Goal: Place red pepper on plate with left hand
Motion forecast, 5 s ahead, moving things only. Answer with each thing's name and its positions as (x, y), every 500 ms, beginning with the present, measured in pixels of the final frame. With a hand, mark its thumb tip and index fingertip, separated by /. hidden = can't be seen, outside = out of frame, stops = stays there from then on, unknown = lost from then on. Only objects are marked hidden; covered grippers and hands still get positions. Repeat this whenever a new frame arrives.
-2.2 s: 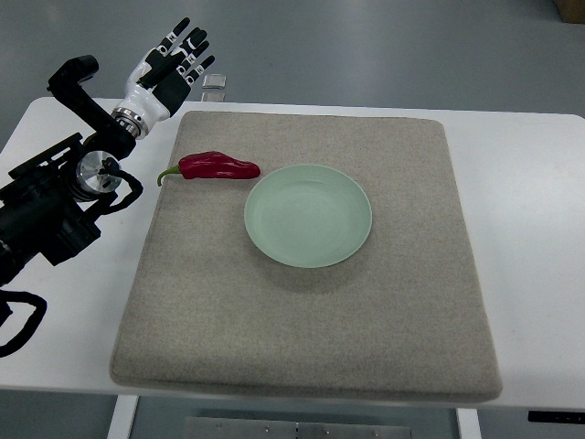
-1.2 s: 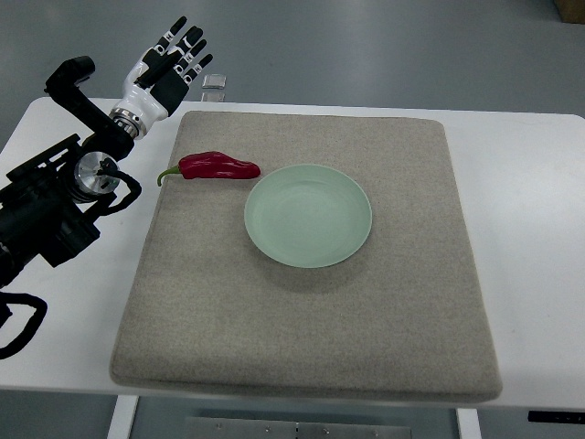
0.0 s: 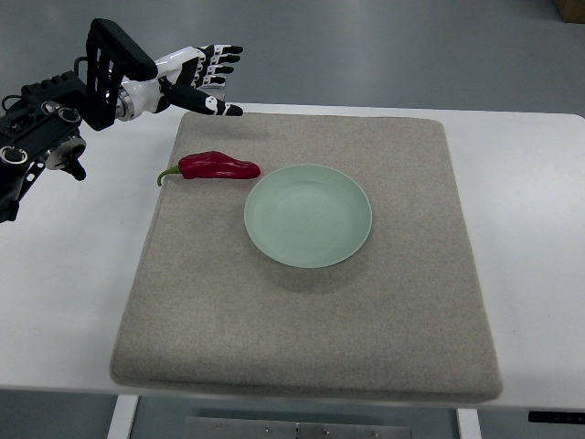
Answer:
red pepper: (214, 166) (214, 166) (214, 166) (214, 166) (214, 168) (212, 172) (216, 170) (254, 164) (281, 173) (296, 190) (300, 202)
black and white robot hand: (241, 112)/(241, 49) (216, 155)/(238, 95) (207, 182)/(241, 127) (209, 191)/(241, 148) (213, 189)/(239, 158) (216, 183)/(235, 165) (224, 177)/(239, 164) (258, 173)/(274, 158) (282, 182)/(300, 167) (296, 200)/(315, 185) (298, 214)/(320, 197)

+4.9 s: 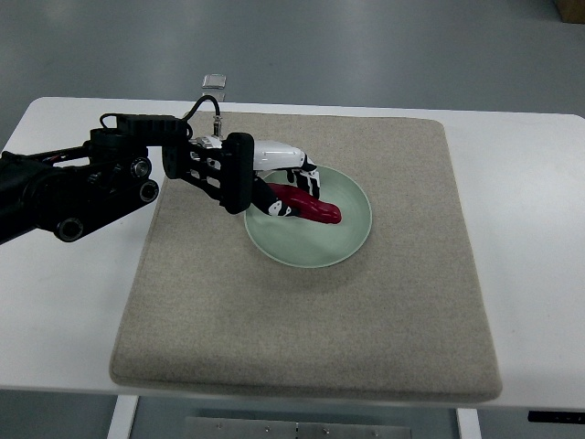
red pepper: (299, 202) (303, 204) (297, 193) (291, 187) stops
black and white robot hand: (298, 212)/(318, 198) (297, 221)/(327, 196) (269, 189)/(294, 161) (233, 166)/(257, 111) (215, 124)/(217, 58) (197, 69)/(171, 17) (156, 27)/(124, 3) (136, 12)/(106, 0) (126, 9)/(102, 0) (125, 11)/(102, 2) (124, 17)/(101, 7)

